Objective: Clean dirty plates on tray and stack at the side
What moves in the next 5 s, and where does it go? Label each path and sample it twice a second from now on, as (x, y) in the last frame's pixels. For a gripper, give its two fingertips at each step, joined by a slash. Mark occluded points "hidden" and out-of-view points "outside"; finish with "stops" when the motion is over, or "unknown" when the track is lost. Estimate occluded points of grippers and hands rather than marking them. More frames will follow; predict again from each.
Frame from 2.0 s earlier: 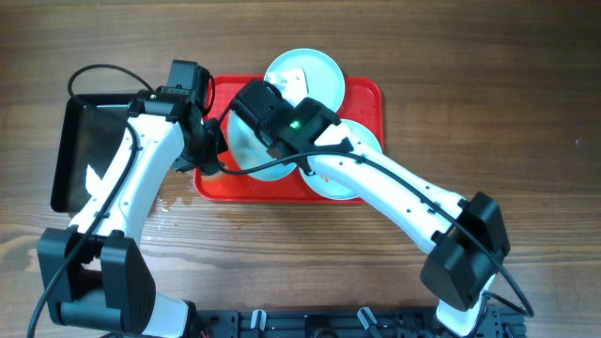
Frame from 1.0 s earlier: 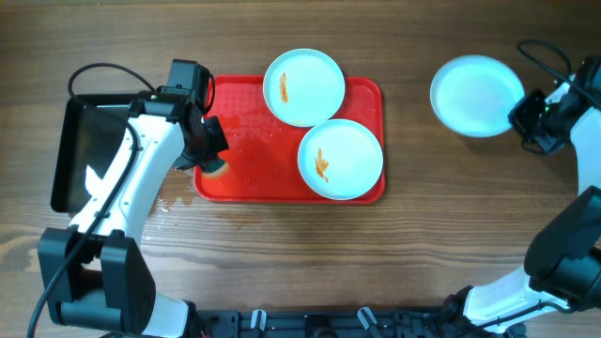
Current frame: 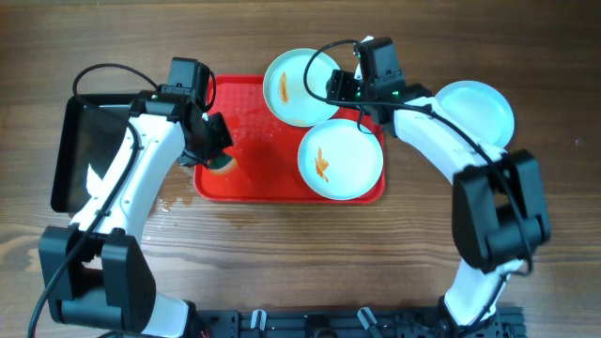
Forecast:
pale green plate: (304, 87) (304, 87) (285, 82) (251, 111) (236, 152) (245, 153) (242, 153) (240, 155) stops
orange and green sponge: (221, 161) (221, 161) (221, 161) (186, 153) (190, 160) (206, 162) (236, 159) (243, 164) (229, 169) stops
robot's left gripper: (219, 150)/(219, 149) (219, 147)/(219, 147) (219, 148)/(219, 148) (173, 137)/(173, 136) (186, 144)/(186, 144) (201, 144)/(201, 144) (243, 139)/(243, 139) (251, 153)/(251, 153) (213, 160)/(213, 160) (241, 134)/(241, 134) (246, 150)/(247, 150)
robot's right gripper: (329, 85)/(357, 90) (331, 92)/(346, 96) (325, 84)/(325, 85) (300, 107)/(300, 107) (280, 156)/(280, 156) (288, 153)/(288, 153) (284, 154)/(285, 154) stops

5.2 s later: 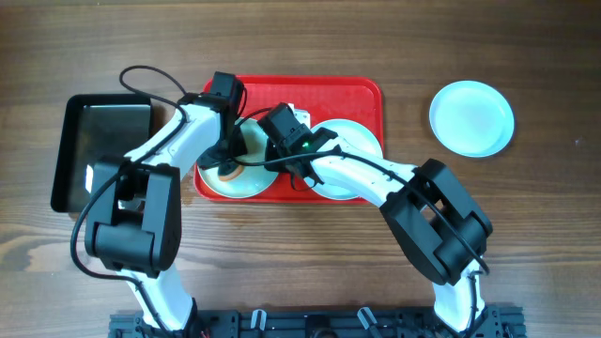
orange and green sponge: (229, 170) (218, 175) (251, 157) (258, 157) (248, 164) (240, 171) (233, 178) (216, 169) (237, 155) (241, 158) (231, 169)
robot's left gripper: (223, 161)/(223, 161) (208, 176)/(208, 176) (262, 140)/(262, 140) (259, 148)/(259, 148) (235, 155)/(236, 155) (245, 163)/(245, 163) (225, 173)/(225, 173) (193, 156)/(194, 156) (243, 136)/(243, 136) (240, 148)/(240, 148) (218, 167)/(218, 167)

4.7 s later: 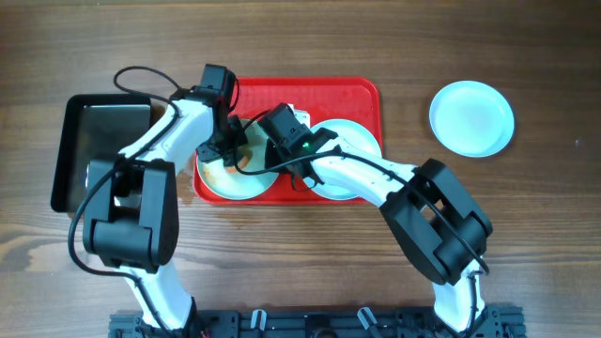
pale green plate: (238, 159) (239, 159) (239, 159) (239, 159) (239, 159) (238, 158) (254, 128) (276, 90) (300, 74) (307, 71) (280, 124)
orange and green sponge: (236, 160) (229, 175) (233, 172) (246, 159) (228, 180) (211, 174) (215, 175) (224, 179) stops
robot's left gripper: (231, 151)/(231, 151) (214, 182)/(214, 182) (230, 152)/(230, 152) (243, 151)/(243, 151) (225, 176)/(225, 176) (202, 164)/(202, 164) (204, 144)/(204, 144) (220, 167)/(220, 167) stops
robot's right gripper: (281, 157)/(281, 157) (281, 157)/(281, 157) (281, 157)/(281, 157) (281, 157)/(282, 157) (282, 156)/(282, 156) (278, 158)/(279, 158) (280, 152)/(280, 152) (313, 75)/(313, 74) (336, 52)/(336, 52) (327, 55)/(327, 55) (309, 97)/(310, 97)

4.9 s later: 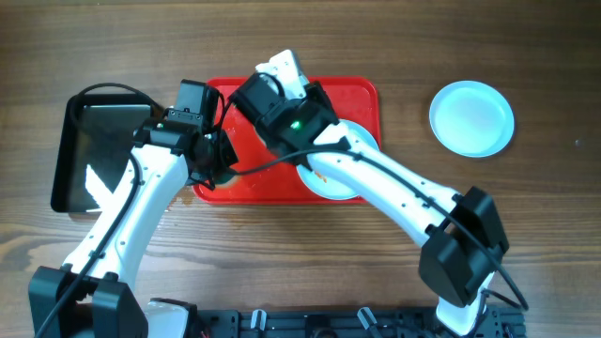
pale green plate: (286, 117) (254, 149) (250, 156) (248, 155) (245, 153) (244, 153) (243, 153) (243, 154) (241, 154) (238, 152) (260, 120)
orange and green sponge: (224, 178) (229, 167) (229, 176) (226, 180) (229, 190) (219, 188) (223, 164) (223, 173) (220, 177) (213, 154) (212, 160)
robot's left gripper: (221, 163)/(221, 163) (223, 152)/(224, 152) (225, 164)/(225, 164) (225, 169)/(225, 169) (225, 179)/(225, 179) (214, 176)/(214, 176) (219, 152)/(219, 152) (223, 179)/(223, 179) (214, 172)/(215, 172) (204, 143)/(205, 143) (237, 121)/(237, 121)
robot's right gripper: (313, 91)/(314, 91) (294, 140)/(294, 140) (288, 149)/(288, 149) (286, 149)/(286, 149) (283, 149)/(283, 149) stops

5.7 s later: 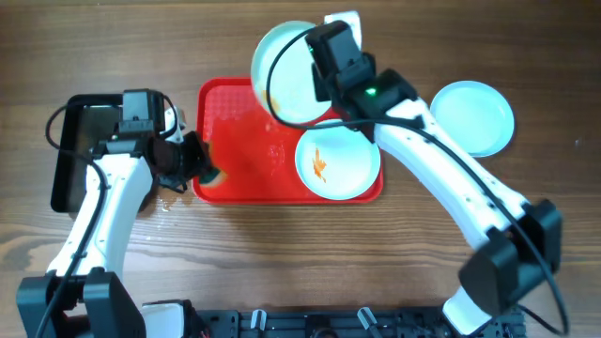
pale green plate: (294, 72) (315, 50) (301, 66) (320, 64) (397, 57) (473, 91) (469, 110) stops
orange and green sponge: (211, 172) (213, 177) (214, 175) (227, 173) (232, 171) stops
robot's left gripper: (209, 163)/(209, 163) (211, 169)/(211, 169) (214, 167)/(214, 167) (229, 166)/(229, 166) (230, 161)/(231, 161) stops
robot's right gripper: (345, 60)/(345, 60) (347, 42)/(347, 42) (320, 49)/(321, 49) (341, 63)/(342, 63) (479, 68)/(479, 68) (510, 115)/(510, 115) (506, 134)/(509, 136) (480, 118)/(485, 124) (372, 138)/(390, 141) (370, 149)/(380, 150) (369, 154)/(382, 156)

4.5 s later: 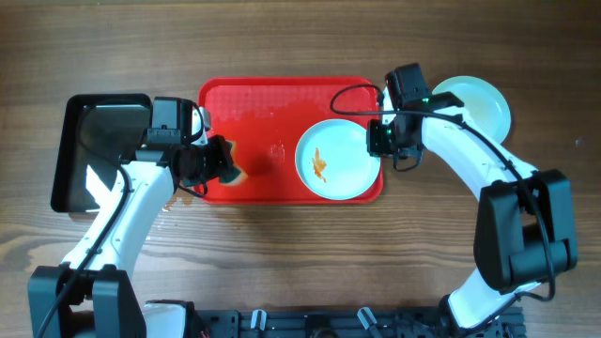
light blue plate: (338, 159) (338, 159) (336, 159) (309, 159) (286, 159) (271, 157) (260, 151) (257, 152) (256, 153) stops
orange and green sponge: (232, 170) (232, 170) (232, 170) (232, 169) (232, 169) (236, 166) (247, 160) (258, 158) (265, 160) (261, 160) (256, 161)
robot's left gripper: (231, 161)/(231, 161) (231, 161)/(231, 161) (231, 161)/(231, 161) (231, 161)/(231, 161) (231, 161)/(231, 161) (231, 161)/(231, 161) (248, 152)/(249, 152) (262, 152)/(262, 152) (256, 154)/(256, 154) (224, 149)/(224, 149) (241, 150)/(241, 150)
robot's right gripper: (370, 149)/(380, 150) (369, 154)/(382, 156) (371, 158)/(380, 159) (349, 159)/(358, 160) (317, 158)/(325, 159) (308, 164)/(308, 164) (295, 165)/(296, 166) stops

